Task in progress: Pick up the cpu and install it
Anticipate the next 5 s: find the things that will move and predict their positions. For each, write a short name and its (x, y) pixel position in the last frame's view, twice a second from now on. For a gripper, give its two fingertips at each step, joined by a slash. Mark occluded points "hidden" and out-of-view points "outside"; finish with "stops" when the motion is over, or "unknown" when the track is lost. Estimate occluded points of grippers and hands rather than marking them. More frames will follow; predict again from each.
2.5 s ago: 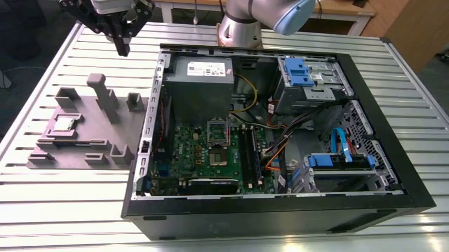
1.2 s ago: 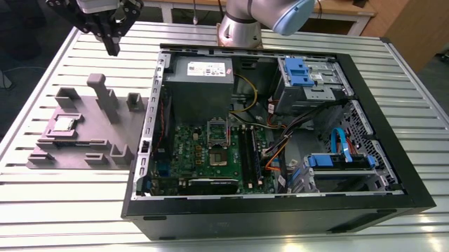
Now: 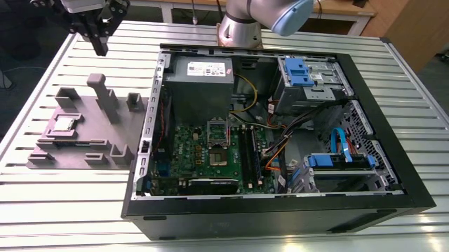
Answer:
gripper: (106, 57)/(106, 57) (100, 57)/(99, 57) (96, 58)/(96, 58) (96, 58)/(95, 58) (95, 58)/(95, 58) (94, 58)/(93, 58) (93, 58)/(93, 58) (92, 58)/(92, 58) (90, 57)/(90, 57) (87, 58)/(87, 58) (84, 58)/(84, 58)

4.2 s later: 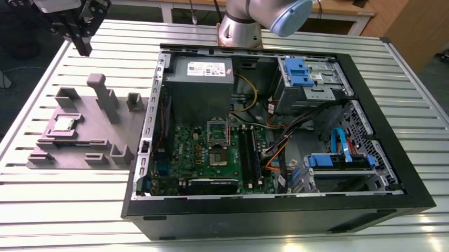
gripper: (89, 58)/(89, 57) (86, 58)/(86, 58) (82, 58)/(82, 58) (78, 58)/(78, 58) (74, 58)/(74, 58) (71, 58)/(71, 58) (67, 58)/(67, 58) (63, 58)/(63, 58) (58, 58)/(58, 58) (51, 58)/(51, 58) (45, 58)/(45, 58)

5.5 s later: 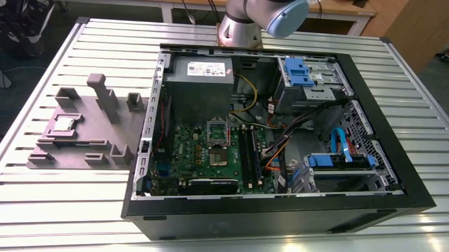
gripper: (39, 58)/(39, 58) (34, 58)/(34, 58) (29, 58)/(29, 58) (23, 58)/(23, 58) (17, 58)/(17, 58) (10, 58)/(10, 58) (7, 58)/(7, 58) (7, 58)/(6, 58) (8, 58)/(4, 58) (14, 58)/outside (19, 58)/outside

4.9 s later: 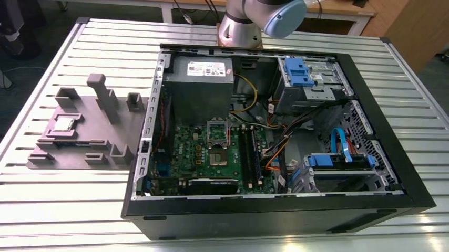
gripper: (17, 58)/outside (23, 56)/outside (24, 56)/outside (28, 61)/outside (30, 66)/outside (35, 70)/outside (39, 74)/outside (42, 77)/(3, 77) (45, 80)/(6, 81) (47, 84)/(9, 85) (50, 87)/(12, 88)

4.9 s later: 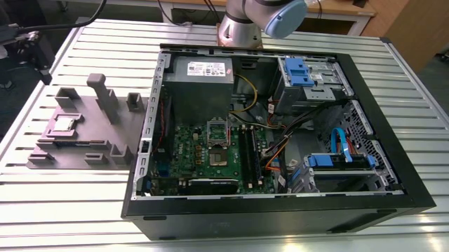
gripper: (50, 87)/(12, 87) (52, 90)/(15, 91) (54, 93)/(18, 94) (57, 97)/(21, 98) (59, 100)/(23, 101) (59, 101)/(24, 101) (59, 101)/(24, 102) (60, 102)/(25, 102) (62, 105)/(28, 105) (64, 108)/(30, 109) (66, 110)/(32, 111)

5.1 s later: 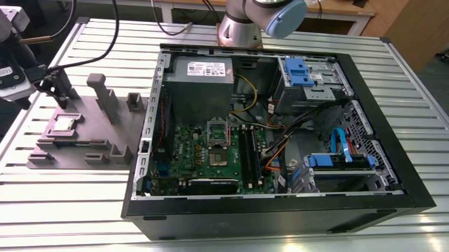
gripper: (66, 110)/(33, 112) (69, 113)/(36, 114) (72, 116)/(39, 118) (74, 119)/(42, 120) (76, 121)/(44, 122) (76, 121)/(44, 122) (77, 121)/(45, 123) (78, 123)/(47, 125) (80, 125)/(49, 127) (80, 127)/(52, 128) (80, 127)/(53, 128)

